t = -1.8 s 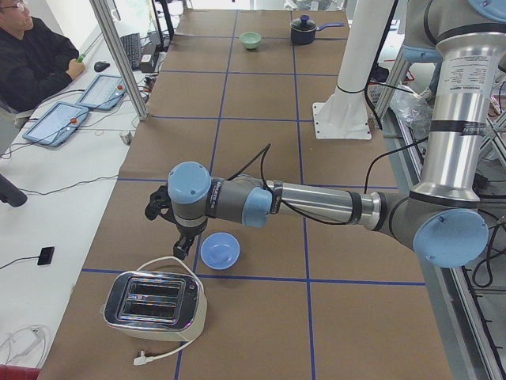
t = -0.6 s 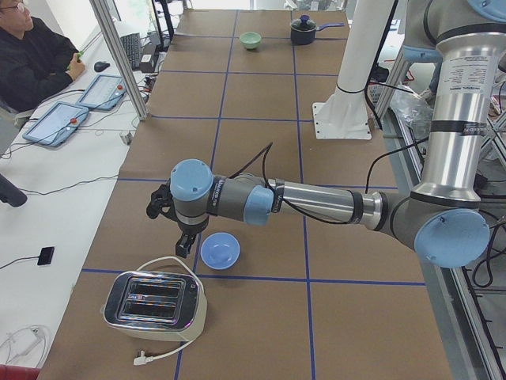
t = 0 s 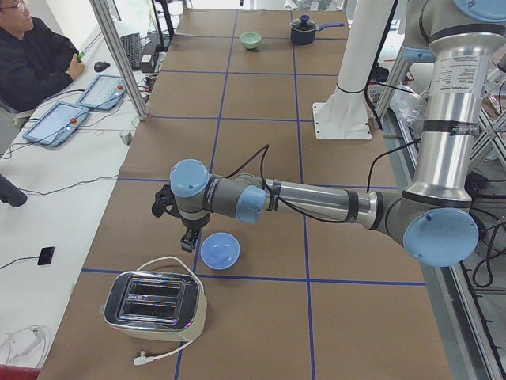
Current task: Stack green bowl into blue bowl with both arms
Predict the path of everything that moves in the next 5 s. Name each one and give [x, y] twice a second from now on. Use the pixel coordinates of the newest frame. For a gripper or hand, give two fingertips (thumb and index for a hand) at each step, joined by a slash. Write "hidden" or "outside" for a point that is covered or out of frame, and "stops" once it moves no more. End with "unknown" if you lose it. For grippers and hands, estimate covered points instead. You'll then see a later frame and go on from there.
blue bowl: [220, 250] [220, 250] [220, 250] [220, 250] [220, 250] [220, 250] [220, 250] [219, 251] [219, 252] [218, 237] [218, 220]
robot's left gripper: [192, 247]/[204, 221] [192, 258]/[203, 233] [194, 264]/[205, 240] [194, 271]/[205, 248] [195, 269]/[206, 247] [200, 270]/[209, 247] [205, 276]/[215, 254] [209, 275]/[219, 254] [209, 274]/[219, 253] [212, 266]/[215, 260] [211, 254]/[212, 252]
robot's right gripper: [241, 7]/[241, 1] [246, 11]/[245, 5] [248, 12]/[247, 5] [249, 15]/[249, 8] [249, 16]/[249, 9] [249, 16]/[249, 10] [249, 16]/[249, 10] [249, 17]/[249, 11] [250, 22]/[250, 15] stops

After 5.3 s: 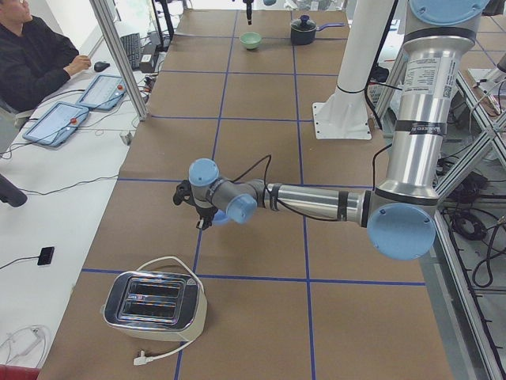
blue bowl: [217, 209] [215, 171] [213, 143] [214, 138] [216, 133] [217, 129] [221, 126] [228, 122] [236, 117] [241, 115] [244, 114]
green bowl: [250, 40] [250, 40] [250, 40] [250, 40] [250, 40] [249, 40] [243, 40] [235, 36] [226, 32] [221, 31] [218, 30]
hand on the left: [84, 57]/[90, 59] [93, 59]/[102, 62] [99, 60]/[110, 63] stops
robot's left gripper: [209, 224]/[210, 222] [205, 175]/[206, 174] [209, 153]/[209, 152] [213, 144]/[213, 143] [213, 142]/[214, 141] [214, 143]/[214, 142] [218, 139]/[218, 139] [226, 131]/[226, 130] [234, 128]/[234, 128] [240, 126]/[240, 125] [243, 126]/[243, 125]
robot's right gripper: [250, 25]/[250, 18] [248, 31]/[248, 24] [244, 36]/[244, 29] [245, 37]/[245, 30] [248, 38]/[248, 32] [248, 38]/[248, 36] [244, 36]/[244, 36] [235, 33]/[235, 32] [225, 28]/[225, 28] [221, 27]/[221, 27] [220, 27]/[220, 27]

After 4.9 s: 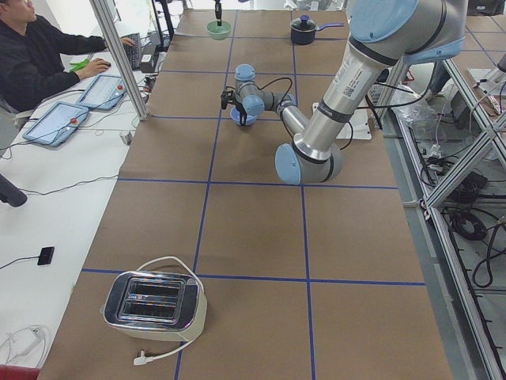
green bowl: [218, 30] [217, 32] [216, 34] [220, 46] [231, 67] [241, 83] [242, 92] [242, 99] [243, 102] [247, 106] [246, 106]
hand on the right: [127, 44]/[134, 43] [127, 44]/[134, 43] [127, 44]/[134, 43] [127, 44]/[134, 43] [127, 44]/[134, 43] [127, 44]/[134, 43] [125, 45]/[132, 44] [120, 47]/[127, 45] [109, 50]/[115, 48] stops
robot's left gripper: [243, 126]/[243, 125] [243, 124]/[244, 124] [241, 125]/[242, 116] [221, 140]/[226, 123] [207, 169]/[215, 151] [207, 182]/[217, 162] [198, 203]/[209, 181] [187, 227]/[200, 203] [185, 233]/[199, 208] stops
robot's right gripper: [220, 27]/[220, 27] [220, 27]/[220, 27] [217, 27]/[217, 27] [222, 42]/[222, 42] [234, 63]/[234, 63] [242, 79]/[242, 79] [246, 89]/[246, 89] [243, 94]/[243, 94] [245, 97]/[245, 97] [249, 101]/[249, 100] [247, 103]/[247, 102]

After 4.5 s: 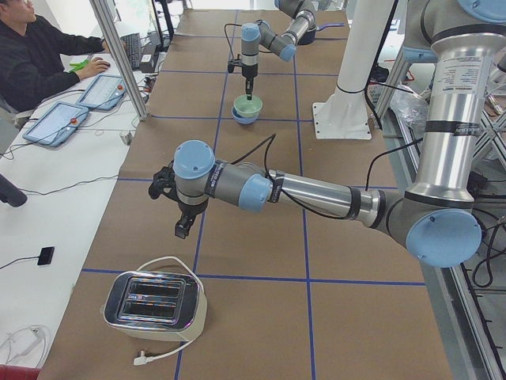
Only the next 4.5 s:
robot's right gripper: [249, 101]/[249, 100] [247, 103]/[247, 102] [245, 102]/[245, 101] [244, 101]/[244, 101] [246, 103]/[246, 102] [246, 103]/[246, 102] [238, 99]/[240, 92] [218, 70]/[220, 63] [212, 40]/[213, 34] [220, 23]/[221, 17]

